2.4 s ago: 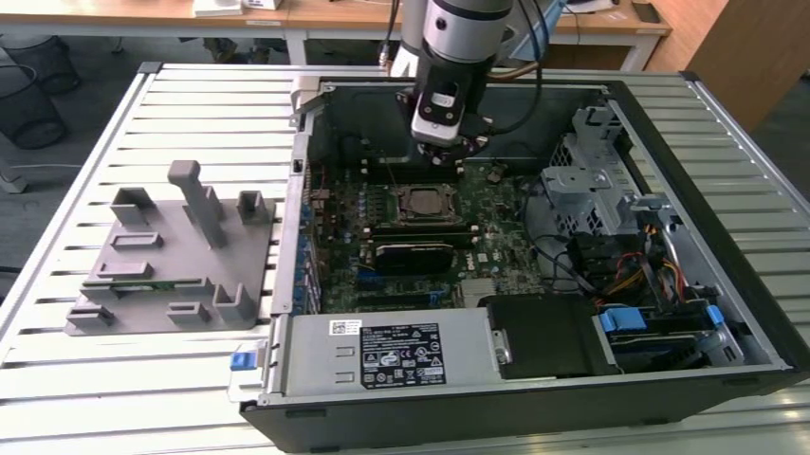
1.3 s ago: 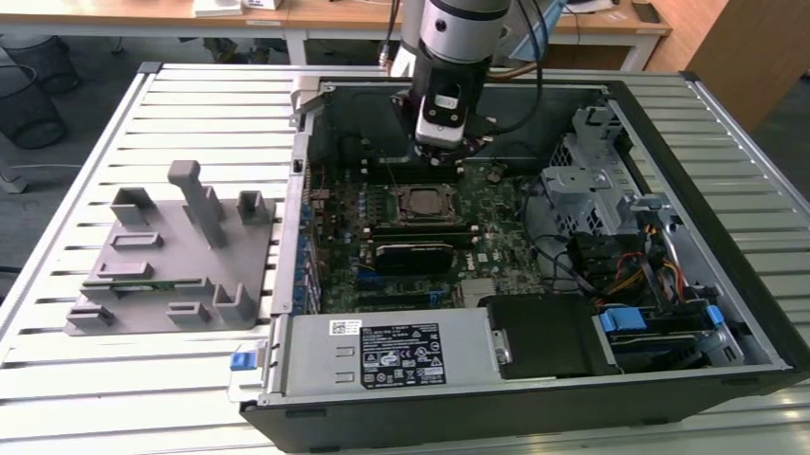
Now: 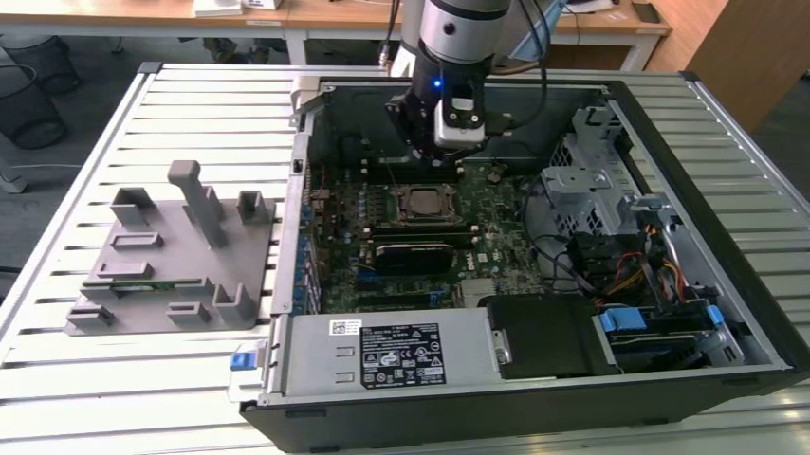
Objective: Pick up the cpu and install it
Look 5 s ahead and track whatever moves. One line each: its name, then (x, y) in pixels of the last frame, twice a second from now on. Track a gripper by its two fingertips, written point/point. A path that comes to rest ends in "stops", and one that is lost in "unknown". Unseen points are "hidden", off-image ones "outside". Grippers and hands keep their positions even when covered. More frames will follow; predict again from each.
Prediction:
gripper: (425, 179)/(424, 178) (424, 179)/(424, 179) (426, 180)/(425, 179) (429, 179)/(429, 179) (431, 179)/(430, 179) (431, 180)/(430, 179) (435, 180)/(435, 180) (436, 180)/(436, 180) (426, 181)/(425, 181) (410, 181)/(409, 181) (392, 180)/(392, 180)

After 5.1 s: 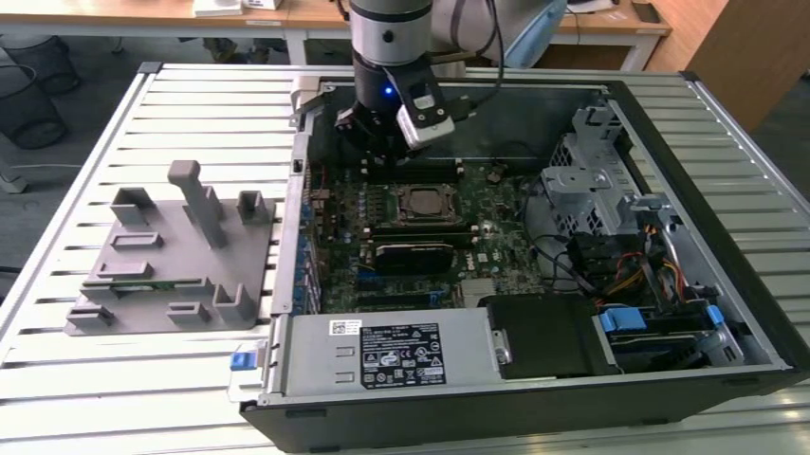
metal CPU socket lever: (391, 174) (391, 174) (391, 174) (391, 174) (392, 174) (395, 173) (397, 172) (400, 171) (404, 172) (408, 173) (413, 175)
gripper: (390, 180)/(389, 180) (383, 177)/(382, 177) (378, 172)/(378, 172) (375, 168)/(374, 168) (374, 165)/(373, 165) (375, 164)/(374, 164) (381, 164)/(381, 164) (394, 164)/(393, 164) (406, 164)/(405, 164) (407, 163)/(406, 163) (413, 164)/(412, 164)

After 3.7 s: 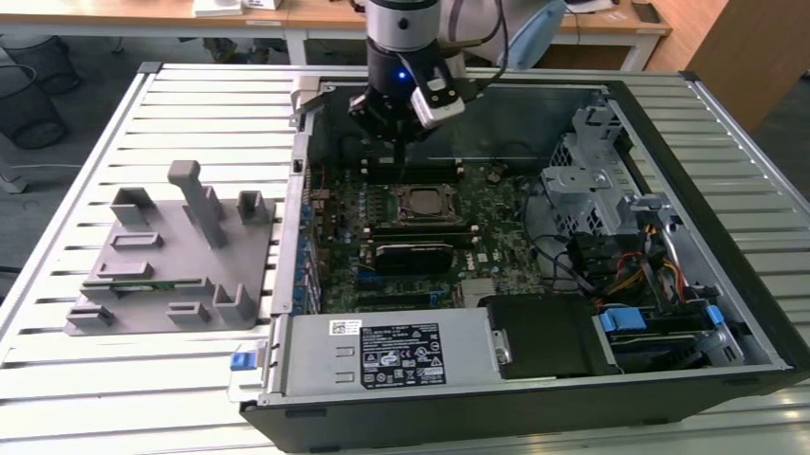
metal CPU socket lever: (401, 171) (406, 172) (410, 174) (414, 175) stops
gripper: (400, 164)/(399, 164) (406, 163)/(406, 163) (408, 163)/(408, 163) (415, 166)/(414, 166) (416, 170)/(416, 170) (419, 171)/(419, 171) (421, 172)/(420, 172) (424, 174)/(423, 174) stops

